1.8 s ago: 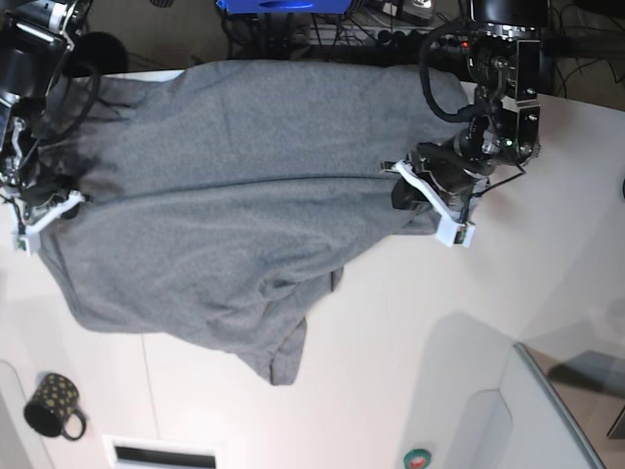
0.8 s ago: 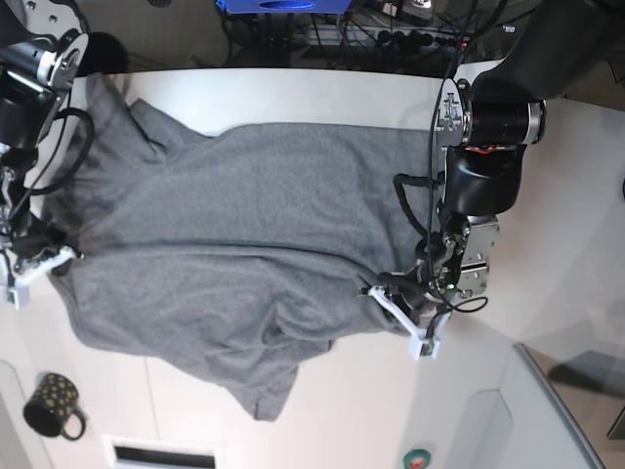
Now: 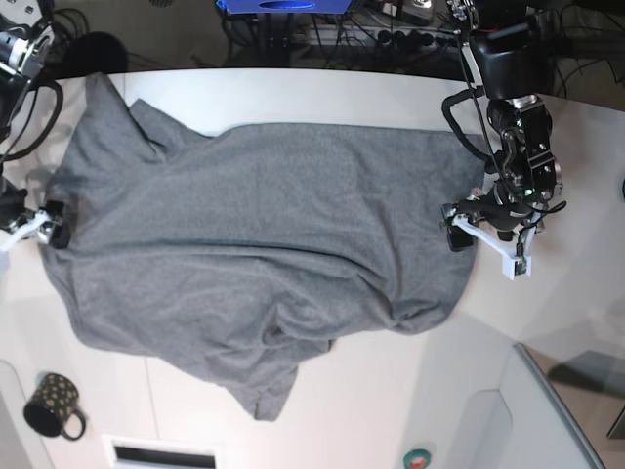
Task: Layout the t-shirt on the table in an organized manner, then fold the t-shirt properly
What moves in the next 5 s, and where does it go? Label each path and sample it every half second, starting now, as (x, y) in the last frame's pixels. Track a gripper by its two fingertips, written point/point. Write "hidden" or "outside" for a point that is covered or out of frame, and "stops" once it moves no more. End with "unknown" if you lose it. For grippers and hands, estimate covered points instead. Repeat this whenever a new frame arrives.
grey t-shirt: (244, 236) (244, 236) (244, 236) (232, 257) (234, 316) (236, 385) (236, 409) (233, 414) (234, 443) (252, 364) (267, 286)
robot's left gripper: (497, 238)/(455, 246) (481, 243)/(450, 251) (453, 240)/(452, 240) (497, 271)/(496, 271) (529, 380)/(528, 380) (544, 464)/(543, 464) outside outside outside (465, 312)/(464, 312) (454, 273)/(454, 273)
robot's right gripper: (60, 251)/(27, 242) (68, 239)/(37, 229) (69, 228)/(68, 228) (23, 231)/(21, 231) outside outside outside outside outside (52, 285)/(51, 285) (79, 246)/(78, 246)

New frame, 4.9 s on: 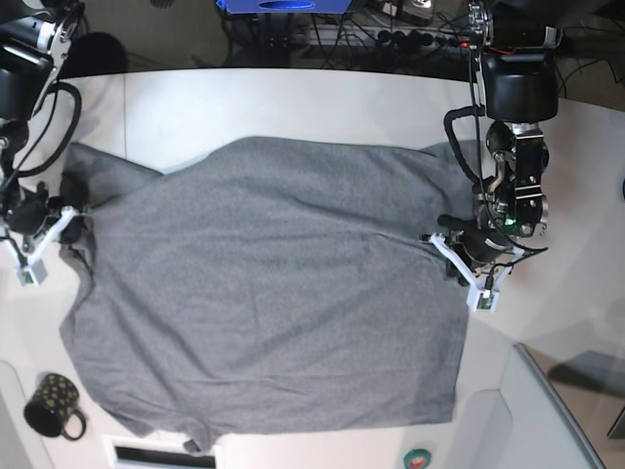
grey t-shirt: (268, 286) (267, 285) (266, 284) (266, 284) (265, 280) (265, 279) (266, 278) (266, 278) (266, 277) (268, 273) (278, 259)
robot's left gripper: (452, 272)/(452, 272) (501, 276)/(457, 272) (450, 219)/(446, 219) (459, 183)/(459, 183) (478, 182)/(478, 182) (489, 217)/(489, 217) (533, 161)/(503, 168) (516, 166)/(487, 175) (484, 175)/(478, 177) (488, 147)/(487, 147) (488, 131)/(487, 131)
robot's right gripper: (74, 245)/(73, 245) (66, 252)/(33, 252) (42, 208)/(8, 204) (64, 183)/(63, 183) (65, 162)/(65, 162) (42, 176)/(42, 176) (42, 167)/(42, 167) (42, 166)/(42, 166) (42, 166)/(42, 166) (43, 166)/(42, 166) (81, 187)/(81, 187)

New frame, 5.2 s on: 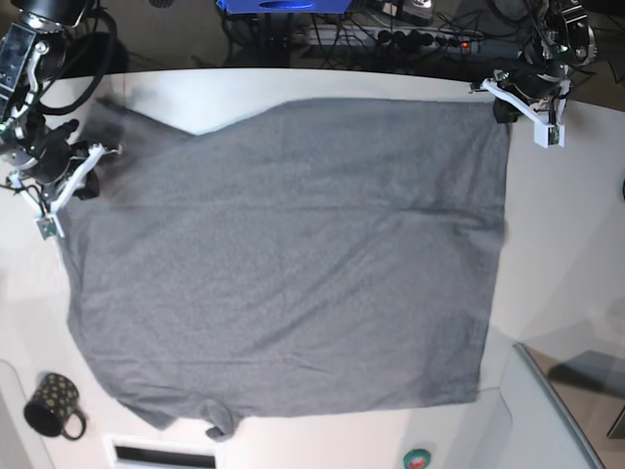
robot's left gripper: (501, 119)/(499, 119) (526, 106)/(503, 109) (514, 87)/(496, 95) (540, 96)/(519, 115) (532, 102)/(509, 122) (509, 118)/(490, 134) (498, 117)/(497, 118) (511, 136)/(510, 137) (513, 154)/(512, 155) (518, 155)/(517, 156) (520, 155)/(518, 156)
robot's right gripper: (93, 199)/(93, 199) (106, 209)/(106, 209) (114, 197)/(114, 197) (111, 197)/(110, 197) (110, 197)/(109, 197) (110, 197)/(109, 197) (58, 185)/(36, 181) (96, 134)/(68, 127) (115, 125)/(105, 124) (96, 116)/(64, 108) (89, 164)/(64, 150)

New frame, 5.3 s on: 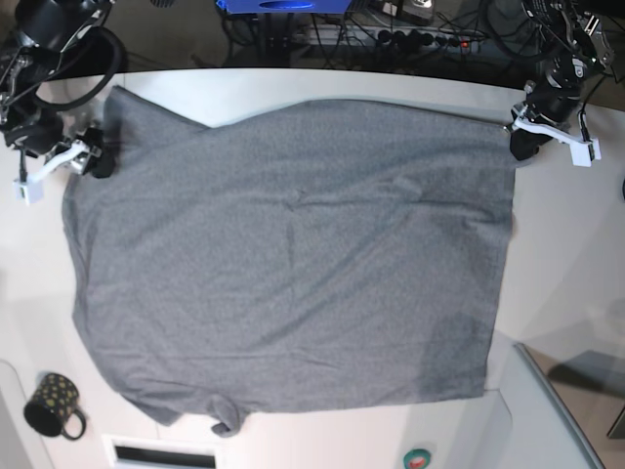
grey t-shirt: (289, 249) (290, 247) (282, 237) (281, 235) (282, 238) (282, 238) (283, 236) stops
robot's left gripper: (520, 155)/(518, 156) (521, 149)/(519, 150) (535, 146)/(534, 146) (530, 140)/(528, 140) (525, 150)/(524, 151) stops
robot's right gripper: (107, 170)/(81, 158) (97, 151)/(95, 150) (65, 140)/(63, 140) (81, 150)/(79, 150) (76, 207)/(49, 205) (128, 112)/(98, 117) (140, 106)/(111, 110) (123, 103)/(121, 103) (143, 106)/(141, 107) (187, 186)/(173, 191) (189, 171)/(157, 182)

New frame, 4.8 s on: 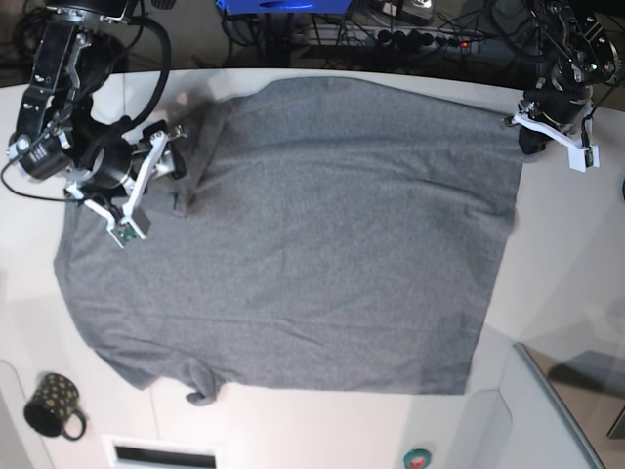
grey t-shirt: (287, 236) (287, 236) (287, 236) (287, 236) (286, 235) (285, 229) (284, 224) stops
robot's left gripper: (527, 149)/(526, 150) (527, 148)/(526, 148) (527, 147)/(526, 147) (527, 148)/(526, 149) (528, 148)/(526, 148) (528, 146)/(526, 146) (531, 136)/(530, 137) (530, 134)/(528, 134) (528, 134)/(527, 134) (518, 126)/(516, 126) (517, 131)/(516, 131)
robot's right gripper: (181, 181)/(147, 194) (181, 172)/(150, 182) (150, 170)/(120, 176) (159, 176)/(133, 179) (137, 157)/(136, 158) (111, 85)/(110, 85) (136, 80)/(135, 80) (110, 80)/(108, 80) (113, 103)/(89, 99) (94, 238)/(93, 237) (112, 250)/(111, 250)

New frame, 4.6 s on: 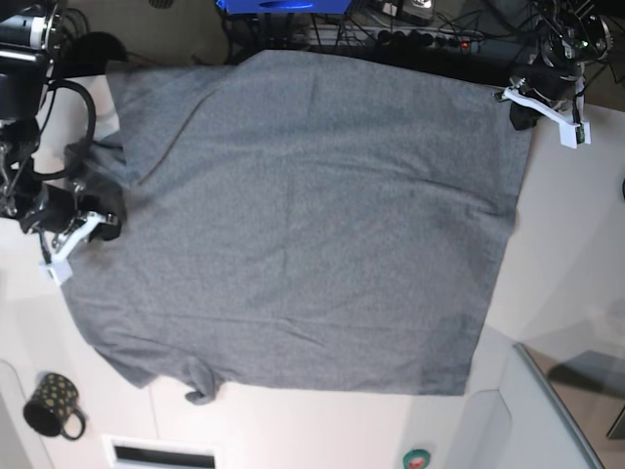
grey t-shirt: (285, 223) (286, 224) (286, 225) (287, 225) (287, 224) (284, 224) (282, 232) (279, 244) stops
robot's left gripper: (518, 125)/(517, 126) (518, 137)/(516, 137) (516, 141)/(515, 141) (535, 137)/(523, 139) (589, 138)/(558, 148) (493, 227)/(493, 227) (461, 256)/(461, 256) (463, 288)/(463, 288) (520, 294)/(520, 294) (573, 164)/(535, 177) (573, 138)/(536, 149)
robot's right gripper: (111, 239)/(110, 239) (112, 258)/(112, 258) (109, 287)/(109, 287) (112, 305)/(111, 305) (101, 264)/(100, 264) (93, 208)/(92, 208) (88, 232)/(87, 232) (88, 247)/(87, 247) (46, 263)/(41, 263) (63, 146)/(20, 143) (93, 118)/(56, 113)

